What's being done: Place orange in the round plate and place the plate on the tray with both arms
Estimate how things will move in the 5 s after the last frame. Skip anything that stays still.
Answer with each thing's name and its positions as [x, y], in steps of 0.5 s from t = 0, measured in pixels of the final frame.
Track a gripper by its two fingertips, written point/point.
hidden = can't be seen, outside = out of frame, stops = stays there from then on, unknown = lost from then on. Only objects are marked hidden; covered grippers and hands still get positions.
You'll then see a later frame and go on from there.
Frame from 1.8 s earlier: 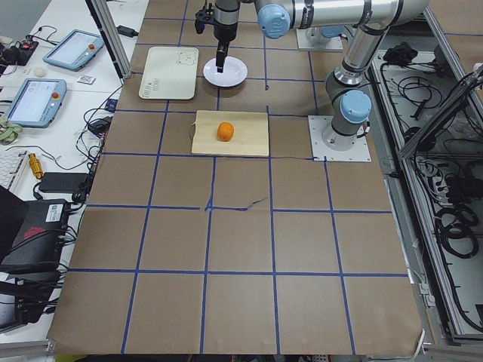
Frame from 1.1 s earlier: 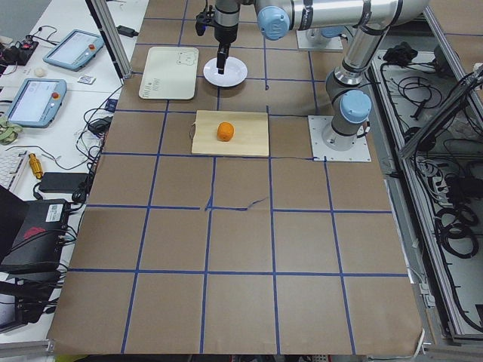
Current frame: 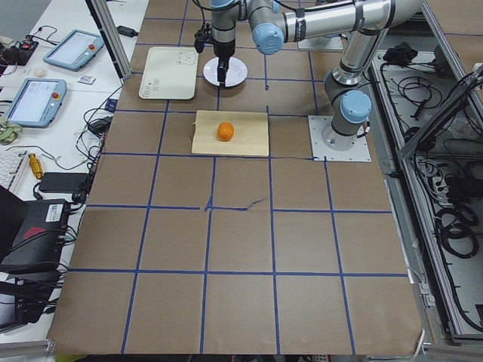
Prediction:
orange: [226, 131] [226, 131] [226, 131] [226, 131] [226, 131] [224, 128] [218, 115] [212, 101] [208, 89] [214, 79] [220, 68]
robot's left gripper: [223, 87]/[226, 70] [228, 111]/[228, 94] [229, 124]/[229, 107] [227, 130]/[227, 113] [226, 135]/[226, 119] [225, 138]/[225, 122] [223, 136]/[223, 124] [214, 119]/[214, 107] [208, 95]/[205, 83] [207, 72]/[204, 61] [220, 69]/[216, 58]
robot's right gripper: outside outside outside outside outside outside outside outside outside [213, 7]/outside [215, 18]/[216, 10]

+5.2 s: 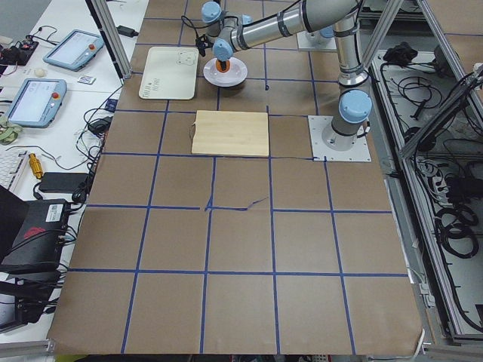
orange: [223, 65] [220, 69] [219, 71] [220, 72] [220, 71] [220, 71] [219, 71] [213, 69] [202, 66] [186, 63] [178, 67]
white round plate: [225, 72] [225, 72] [225, 72] [225, 72] [225, 72] [225, 72] [224, 71] [219, 66] [207, 61] [188, 58] [182, 63]
robot's left gripper: [224, 70]/[221, 60] [223, 72]/[219, 58] [209, 82]/[207, 68] [215, 89]/[211, 77] [216, 87]/[213, 73] [218, 80]/[217, 65] [220, 77]/[219, 62] [219, 75]/[218, 58] [219, 72]/[219, 55] [221, 74]/[221, 57] [224, 75]/[224, 58]
robot's right gripper: [216, 21]/[218, 14] [220, 30]/[221, 23] [222, 42]/[224, 36] [224, 56]/[226, 52] [227, 63]/[230, 59] [229, 66]/[232, 63] [230, 68]/[232, 66] [226, 64]/[226, 64] [214, 53]/[215, 53] [188, 53]/[189, 52] [180, 59]/[181, 59]

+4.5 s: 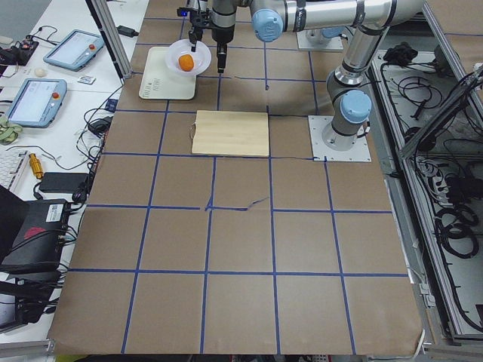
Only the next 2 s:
orange: [186, 63] [178, 67] [170, 71] stops
white round plate: [188, 57] [182, 63] [176, 69] stops
robot's right gripper: [190, 52]/[190, 52] [180, 59]/[181, 59] [176, 57]/[181, 56] [173, 37]/[179, 33] [189, 5]/outside

